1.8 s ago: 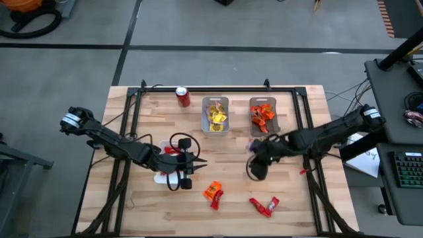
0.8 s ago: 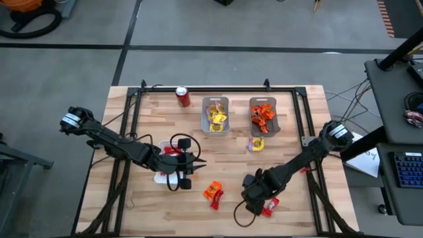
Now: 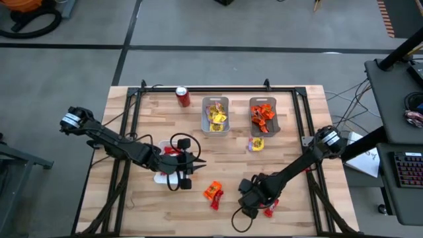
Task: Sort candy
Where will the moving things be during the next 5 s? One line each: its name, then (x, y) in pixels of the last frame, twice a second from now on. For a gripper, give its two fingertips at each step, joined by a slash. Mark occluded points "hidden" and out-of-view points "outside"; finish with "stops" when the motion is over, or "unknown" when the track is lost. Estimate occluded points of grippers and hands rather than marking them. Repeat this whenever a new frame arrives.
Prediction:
red wrapped candy bar: (260, 207) (238, 186) (217, 164) (195, 151) (182, 150) (178, 151) stops
robot's left gripper: (206, 163)/(206, 165) (206, 163)/(206, 165) (196, 154)/(196, 156) (178, 139)/(179, 141) (176, 139)/(177, 141) (176, 140)/(177, 142) (180, 143)/(181, 145) (188, 151)/(188, 153) (203, 167)/(204, 172) (210, 177)/(212, 185) (214, 185)/(215, 193)
robot's right gripper: (253, 201)/(254, 199) (235, 170)/(236, 169) (211, 154)/(211, 153) (190, 150)/(191, 149) (179, 149)/(180, 148) (179, 151)/(180, 146) (187, 158)/(187, 152) (224, 173)/(223, 167) (241, 178)/(241, 172) (258, 191)/(258, 185) (267, 201)/(268, 195)

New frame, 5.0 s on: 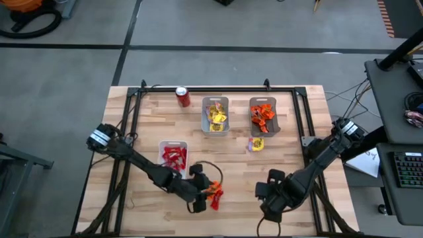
orange wrapped candy: (212, 190) (214, 189) (215, 189) (217, 189) (221, 186) (223, 184) (225, 183) (225, 182) (227, 176) (240, 148) (256, 110)
robot's left gripper: (214, 185)/(215, 193) (214, 188)/(215, 196) (214, 191)/(215, 198) (215, 194)/(215, 194) (221, 190)/(221, 190) (226, 185)/(226, 185) (226, 185)/(226, 185) (226, 184)/(226, 184) (224, 175)/(224, 180) (216, 165)/(215, 171) (213, 162)/(213, 168)
robot's right gripper: (267, 201)/(268, 195) (267, 198)/(268, 192) (265, 197)/(266, 191) (263, 195)/(264, 189) (244, 188)/(244, 182) (233, 185)/(232, 180) (231, 181)/(230, 177) (230, 182)/(230, 182) (234, 174)/(234, 174) (246, 150)/(246, 150) (265, 111)/(265, 111)

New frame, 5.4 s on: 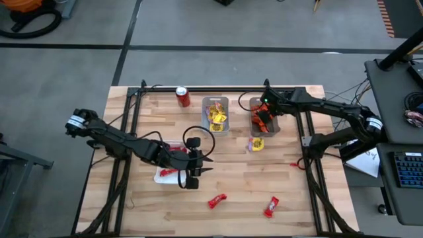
orange wrapped candy: (262, 109) (263, 118) stops
red wrapped candy bar: (217, 201) (217, 201) (217, 201) (217, 201) (217, 201) (217, 202) (217, 201) (221, 186) (222, 182) stops
robot's left gripper: (213, 162)/(213, 168) (209, 162)/(209, 168) (209, 171)/(209, 176) (207, 176)/(207, 182) (206, 176)/(206, 182) (206, 176)/(206, 181) (209, 176)/(208, 181) (211, 183)/(210, 189) (216, 184)/(215, 191) (216, 174)/(216, 186) (217, 172)/(217, 183)
robot's right gripper: (272, 108)/(273, 107) (263, 113)/(267, 111) (252, 145)/(253, 141) (242, 177)/(242, 171) (228, 193)/(227, 187) (223, 202)/(222, 197) (222, 200)/(222, 200) (225, 182)/(225, 182) stops

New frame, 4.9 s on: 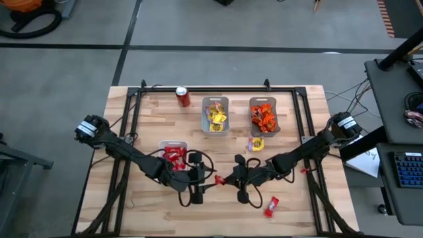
red wrapped candy bar: (221, 180) (221, 180) (220, 179) (201, 168) (181, 159) (177, 158) (177, 158) (177, 159) (178, 159) hidden hidden
robot's left gripper: (217, 171)/(217, 183) (217, 175)/(217, 181) (217, 177)/(217, 177) (207, 173)/(207, 173) (172, 161)/(172, 161) (174, 163)/(174, 166) (174, 161)/(175, 167) (177, 159)/(177, 165) (188, 160)/(187, 166) (192, 155)/(191, 161) (193, 154)/(192, 160)
robot's right gripper: (223, 182)/(223, 182) (222, 181)/(222, 181) (222, 182)/(222, 178) (222, 181)/(223, 172) (222, 181)/(223, 173) (224, 185)/(224, 177) (241, 172)/(244, 165) (251, 161)/(256, 155) (259, 148)/(265, 144) (256, 146)/(260, 145) (255, 146)/(255, 146)

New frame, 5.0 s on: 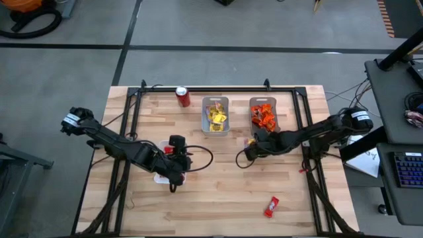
yellow and pink candy packet: (252, 145) (245, 151) (248, 156) (250, 157) (250, 155) (249, 154) (248, 154) (243, 150) (232, 141) (223, 132) (219, 123)
robot's left gripper: (193, 154)/(192, 160) (186, 165)/(187, 172) (181, 174)/(182, 181) (186, 179)/(187, 186) (190, 177)/(190, 183) (193, 167)/(194, 174) (193, 166)/(194, 172) (195, 162)/(195, 168) (191, 156)/(192, 162) (190, 155)/(191, 161) (187, 153)/(188, 159)
robot's right gripper: (255, 146)/(255, 146) (245, 151)/(245, 150) (240, 150)/(240, 150) (253, 157)/(253, 156) (255, 156)/(258, 148) (251, 155)/(255, 147) (251, 155)/(254, 149) (250, 154)/(250, 154) (237, 150)/(237, 150) (226, 127)/(226, 127) (220, 115)/(220, 115)

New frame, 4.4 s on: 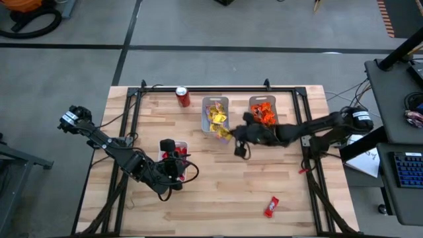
yellow and pink candy packet: (223, 134) (220, 125) (216, 116) stops
red wrapped candy bar: (272, 207) (272, 207) (272, 207) (272, 207) (272, 207) (272, 207) (272, 207) (272, 207) (264, 201) (253, 194) (238, 183)
robot's left gripper: (190, 155)/(191, 161) (188, 153)/(189, 160) (186, 152)/(187, 158) (186, 152)/(187, 158) (182, 147)/(183, 153) (180, 144)/(182, 150) (180, 143)/(182, 150) (181, 144)/(181, 150) (181, 144)/(181, 150) (181, 144)/(182, 150) (185, 151)/(186, 158)
robot's right gripper: (228, 133)/(228, 133) (220, 116)/(220, 116) (219, 115)/(219, 115) (219, 110)/(219, 104) (237, 130)/(237, 125) (251, 169)/(253, 164) (275, 200)/(281, 196) (274, 208)/(281, 207) (271, 207)/(277, 207) (272, 207)/(274, 207) (236, 187)/(237, 186)

